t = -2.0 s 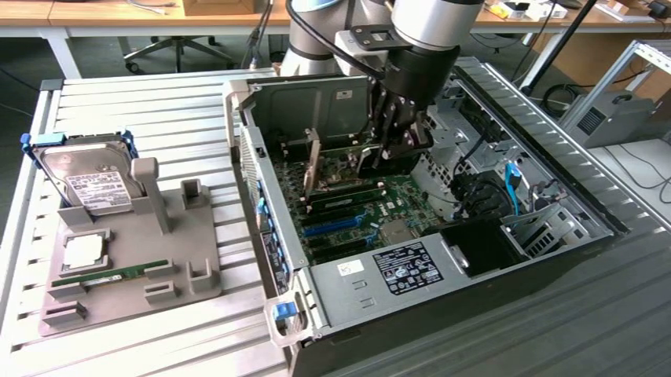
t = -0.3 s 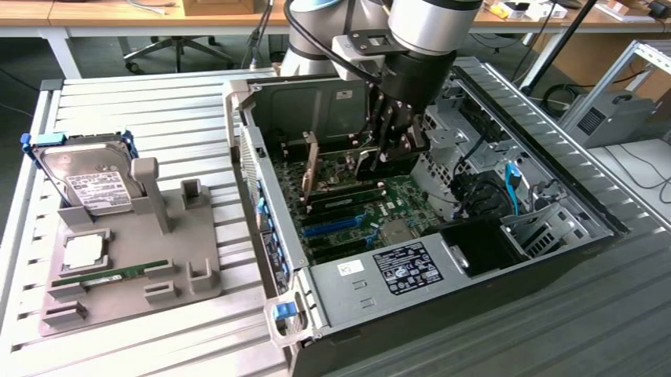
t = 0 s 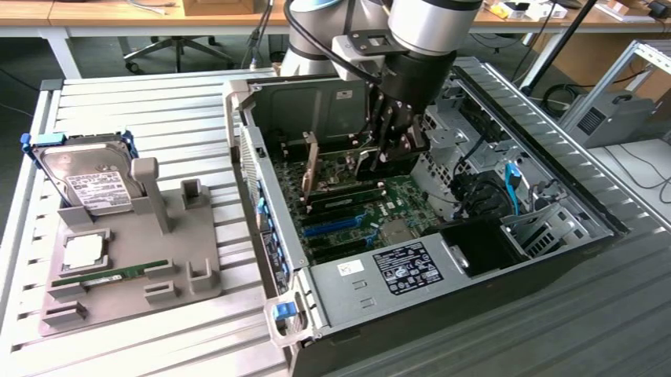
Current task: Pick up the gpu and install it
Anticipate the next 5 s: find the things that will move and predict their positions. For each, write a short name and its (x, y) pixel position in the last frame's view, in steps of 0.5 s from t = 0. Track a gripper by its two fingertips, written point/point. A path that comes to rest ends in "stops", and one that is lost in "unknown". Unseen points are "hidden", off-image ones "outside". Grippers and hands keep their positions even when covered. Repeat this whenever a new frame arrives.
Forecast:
graphics card with metal bracket: (361, 168) (361, 168) (361, 168) (360, 169) (359, 170) (358, 171) (357, 173) (357, 174) (356, 177) stops
gripper: (375, 153)/(380, 162) (375, 153)/(379, 162) (375, 154)/(379, 163) (374, 154)/(379, 163) (373, 154)/(377, 164) (372, 155)/(377, 165) (372, 156)/(377, 165) (372, 157)/(376, 167) (370, 160)/(375, 170) stops

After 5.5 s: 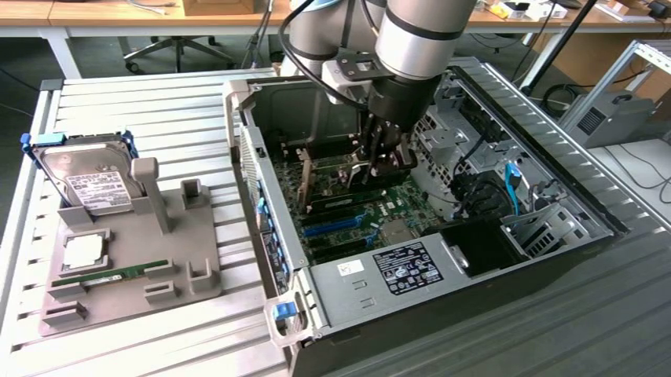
gripper: (367, 166)/(371, 175) (367, 166)/(371, 176) (367, 167)/(371, 177) (366, 168)/(371, 177) (366, 168)/(370, 177) (365, 169)/(369, 178) (366, 172)/(371, 181) (368, 175)/(373, 184) (367, 175)/(372, 185) (365, 177)/(369, 186) (364, 179)/(368, 189)

